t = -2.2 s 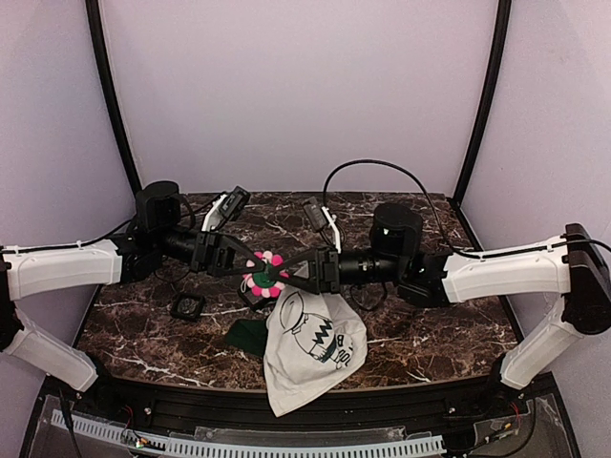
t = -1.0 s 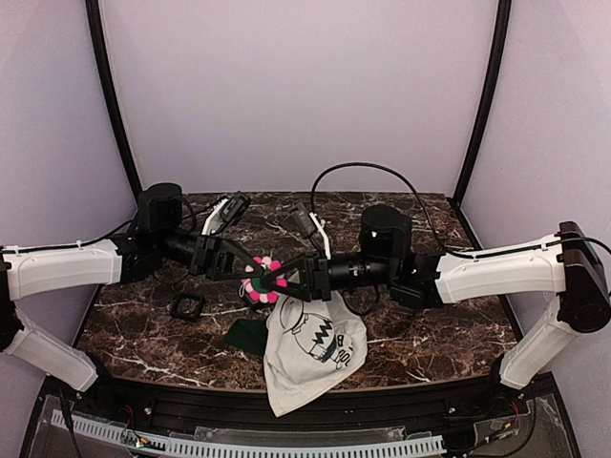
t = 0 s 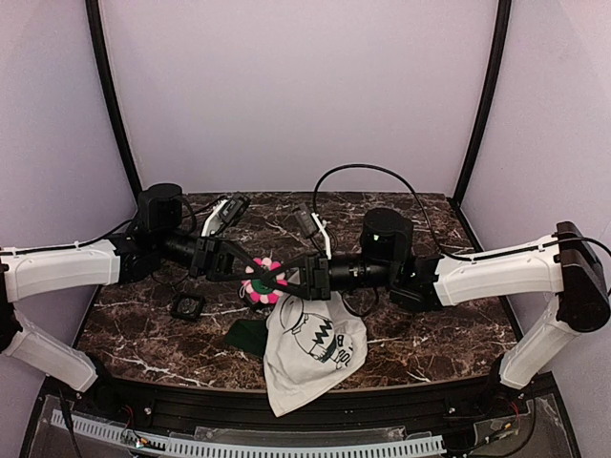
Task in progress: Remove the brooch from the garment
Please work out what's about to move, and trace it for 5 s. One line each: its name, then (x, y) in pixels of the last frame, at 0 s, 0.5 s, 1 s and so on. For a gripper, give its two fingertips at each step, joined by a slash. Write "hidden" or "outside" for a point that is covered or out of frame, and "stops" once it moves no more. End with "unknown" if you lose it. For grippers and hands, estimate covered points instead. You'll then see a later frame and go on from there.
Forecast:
pink flower brooch: (264, 281) (264, 281) (265, 281) (264, 281) (264, 281) (264, 279) (265, 278) (265, 280) (266, 283) (276, 275) (279, 272)
right gripper: (262, 277)/(262, 281) (262, 277)/(262, 281) (263, 278)/(263, 282) (264, 278)/(264, 282) (263, 279)/(263, 283) (263, 277)/(263, 281) (264, 274)/(264, 278) (270, 272)/(270, 276) (275, 269)/(275, 273) (286, 263)/(286, 267) (289, 259)/(289, 263)

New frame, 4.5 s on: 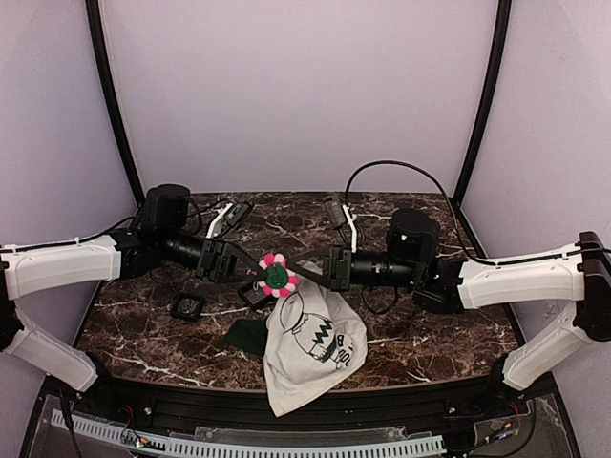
pink flower brooch: (277, 275) (279, 272) (277, 276) (269, 276) (258, 274) (248, 273) hidden hidden hidden hidden (255, 293)
left gripper: (266, 273)/(265, 277) (268, 273)/(266, 277) (267, 271)/(263, 276) (264, 270)/(259, 278) (261, 271)/(255, 280) (258, 271)/(251, 282) (261, 288)/(252, 296) (265, 292)/(255, 300) (258, 282)/(249, 291) (244, 262)/(238, 275) (229, 241)/(226, 258)
right gripper: (286, 262)/(286, 266) (289, 259)/(289, 262) (288, 261)/(288, 266) (305, 257)/(305, 261) (325, 251)/(325, 255) (346, 244)/(346, 248) (349, 245)/(349, 249) (350, 245)/(350, 249) (354, 244)/(354, 248) (361, 243)/(361, 247) (368, 241)/(368, 246)

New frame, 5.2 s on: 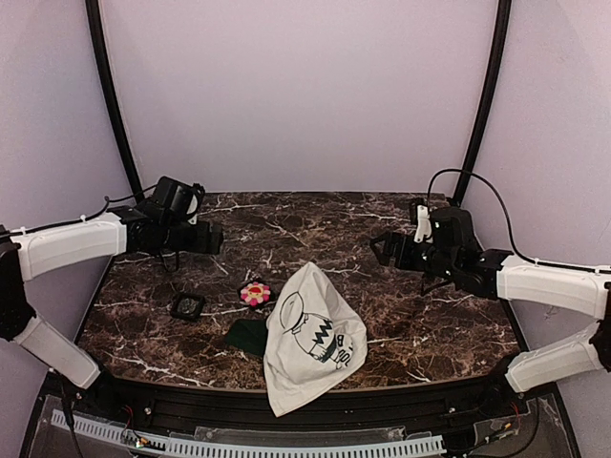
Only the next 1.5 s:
left gripper: (222, 232)/(221, 250) (141, 216)/(148, 235) (127, 226)/(137, 247) (127, 233)/(136, 254)
right gripper: (371, 240)/(371, 245) (429, 225)/(429, 244) (447, 230)/(444, 256) (454, 234)/(449, 261)

